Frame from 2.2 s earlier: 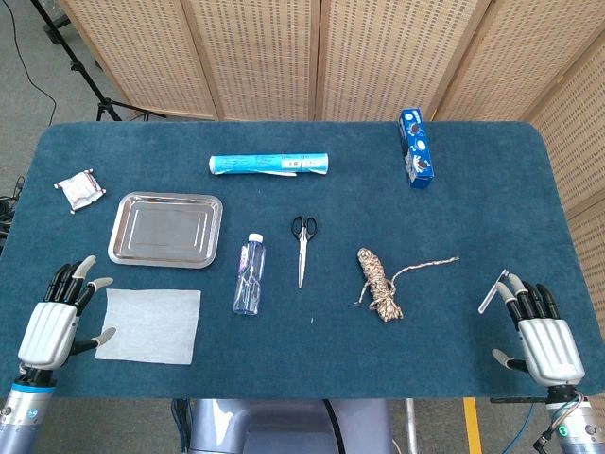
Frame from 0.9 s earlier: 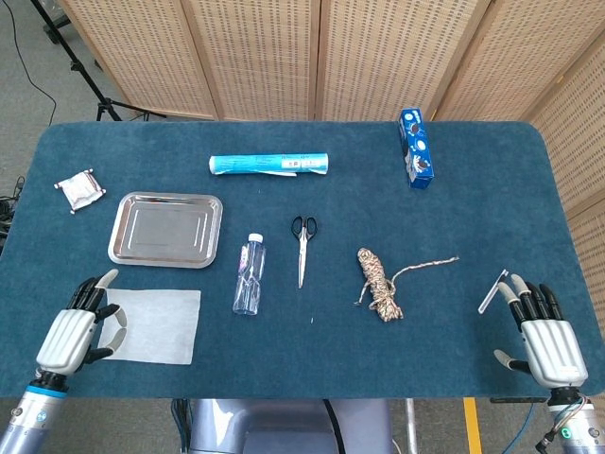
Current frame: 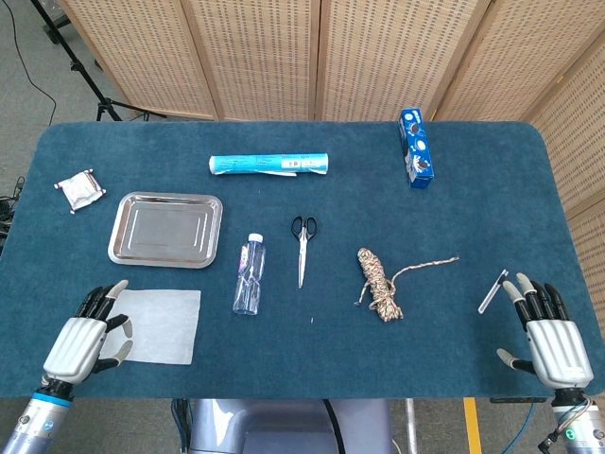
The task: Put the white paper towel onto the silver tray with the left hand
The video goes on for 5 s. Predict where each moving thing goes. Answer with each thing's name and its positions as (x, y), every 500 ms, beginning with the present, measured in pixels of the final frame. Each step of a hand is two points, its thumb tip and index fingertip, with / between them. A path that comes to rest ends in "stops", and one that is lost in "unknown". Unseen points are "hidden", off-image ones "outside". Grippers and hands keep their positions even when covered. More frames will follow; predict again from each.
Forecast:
left robot hand: (130, 341)/(130, 336) (121, 345)/(120, 338) (120, 359)/(120, 349) (122, 364)/(124, 353) (124, 367)/(126, 356) (124, 366)/(126, 356) (124, 365)/(126, 355) (123, 362)/(125, 355) (122, 359)/(124, 353) (122, 356)/(124, 352) (122, 351)/(123, 348)

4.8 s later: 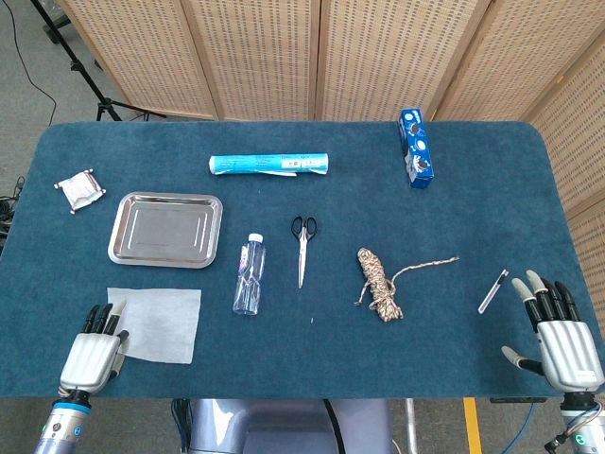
white paper towel: (150, 324) (152, 321) (153, 313) (145, 294) (139, 272) (136, 245) (138, 217) (141, 224) (135, 245) (151, 234) (164, 229)
left robot hand: (122, 354)/(124, 351) (121, 346)/(123, 343) (114, 330)/(116, 327) (108, 302)/(109, 298) (107, 270)/(108, 265) (108, 237)/(109, 230) (111, 220)/(110, 213) (113, 241)/(111, 235) (108, 258)/(108, 253) (123, 252)/(124, 246) (138, 250)/(140, 245)

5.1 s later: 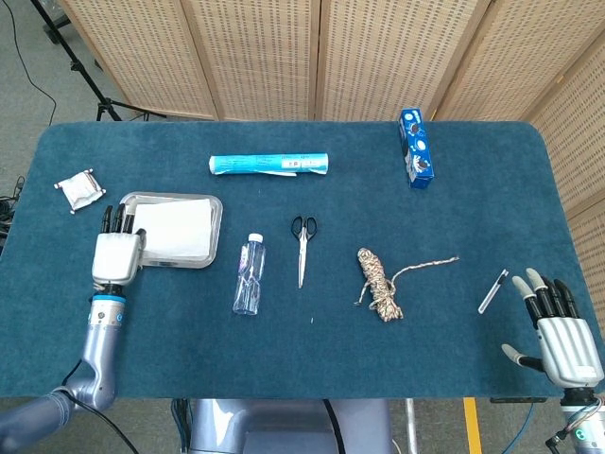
left robot hand: (141, 250)/(143, 245) (139, 254)/(141, 247) (138, 258)/(139, 240) (138, 258)/(140, 236) (135, 262)/(137, 236) (117, 275)/(120, 249) (120, 276)/(123, 249) (125, 269)/(128, 243) (131, 262)/(134, 237) (136, 259)/(138, 235) (134, 256)/(136, 232)

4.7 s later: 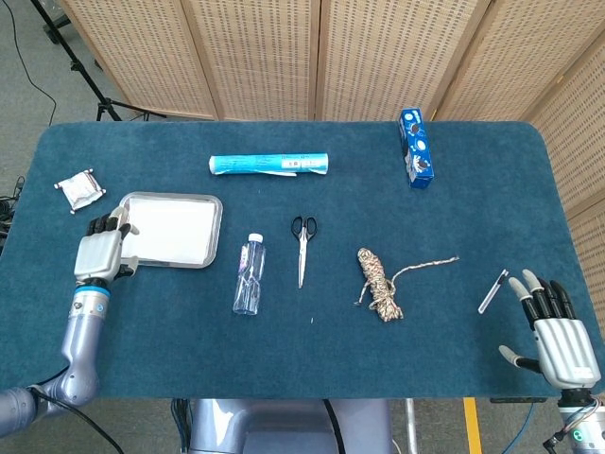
left robot hand: (135, 257)/(138, 234) (133, 254)/(134, 232) (131, 254)/(133, 231) (134, 250)/(136, 229) (138, 248)/(140, 228) (138, 246)/(140, 227) (136, 245)/(137, 226) (135, 248)/(136, 230) stops

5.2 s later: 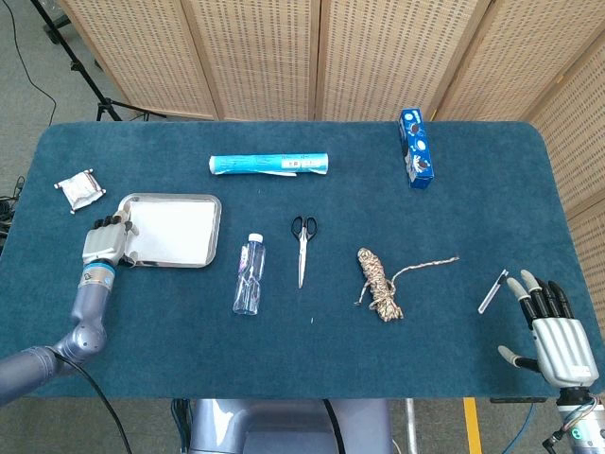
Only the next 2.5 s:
left robot hand: (135, 253)/(137, 235) (132, 251)/(135, 233) (127, 250)/(129, 232) (135, 241)/(135, 220) (155, 259)/(153, 227) (148, 297)/(147, 260)

